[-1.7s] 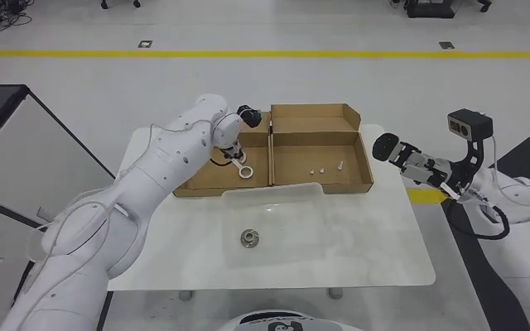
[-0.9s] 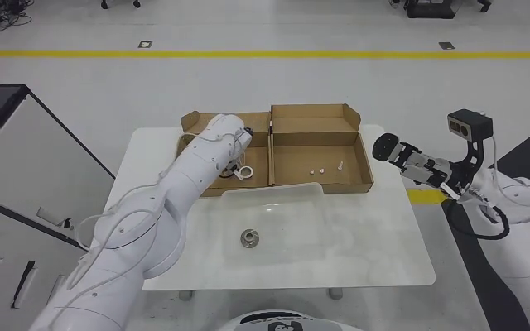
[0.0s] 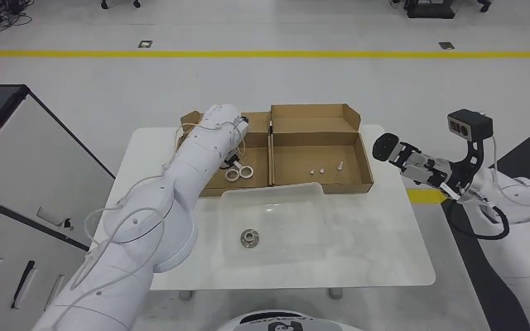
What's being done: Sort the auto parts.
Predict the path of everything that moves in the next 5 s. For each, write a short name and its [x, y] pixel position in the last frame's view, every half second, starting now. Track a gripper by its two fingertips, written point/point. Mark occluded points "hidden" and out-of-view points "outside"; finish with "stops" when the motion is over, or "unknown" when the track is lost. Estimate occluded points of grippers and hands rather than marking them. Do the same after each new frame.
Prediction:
robot's left gripper: [205, 147]/[238, 169] [222, 121]/[249, 152] [234, 120]/[256, 155] [232, 125]/[252, 158] [242, 141]/[256, 179] [244, 176]/[250, 224] [253, 191]/[255, 240] [254, 205]/[256, 241] [250, 214]/[253, 247] [250, 219]/[252, 248] [250, 217]/[253, 241]

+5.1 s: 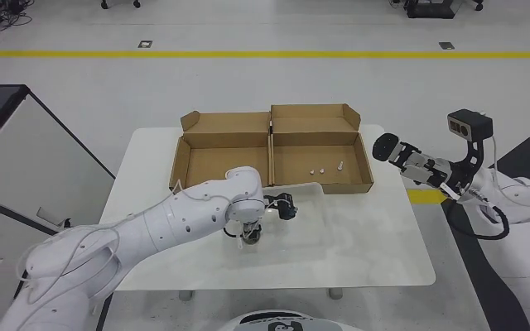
round metal flange: [251, 235] [251, 234] [252, 233] [254, 232] [258, 230] [263, 228] [271, 222] [276, 210] [264, 190] [231, 168] [198, 146]
robot's left gripper: [251, 216]/[254, 239] [252, 216]/[255, 239] [249, 220]/[252, 241] [249, 221]/[252, 240] [250, 228]/[251, 235] [261, 224]/[261, 227] [266, 222]/[266, 226] [277, 209]/[277, 213] [276, 190]/[274, 193] [270, 177]/[269, 180] [204, 144]/[196, 146]

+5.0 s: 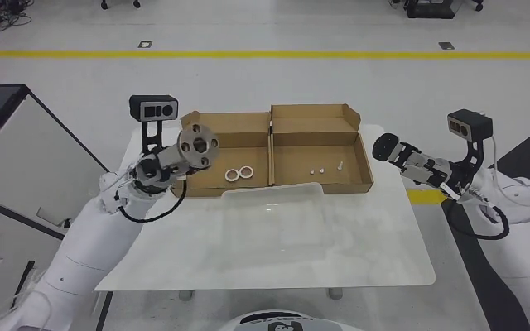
round metal flange: [198, 146] [173, 161] [149, 175] [159, 176] [169, 176] [165, 176] [110, 176] [125, 165] [158, 150] [219, 101] [242, 124]
robot's left gripper: [204, 144]/[196, 146] [92, 150]/[79, 152] [155, 173]/[146, 175] [110, 178]/[99, 181] [126, 183]/[115, 186] [185, 173]/[179, 175] [115, 171]/[104, 174] [96, 176]/[84, 179] [157, 155]/[150, 156] [220, 101]/[217, 101] [243, 124]/[244, 126]

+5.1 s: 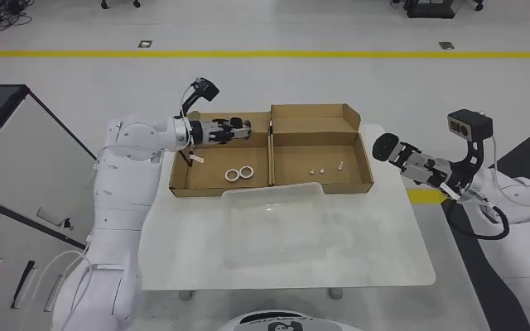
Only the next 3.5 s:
round metal flange: [246, 129] [227, 144] [209, 158] [208, 164] [208, 168] stops
robot's left gripper: [244, 129]/[246, 130] [225, 137]/[227, 139] [206, 156]/[208, 158] [204, 162]/[208, 166] [197, 143]/[222, 168] [221, 141]/[238, 171] [213, 141]/[226, 185] [210, 142]/[221, 187]

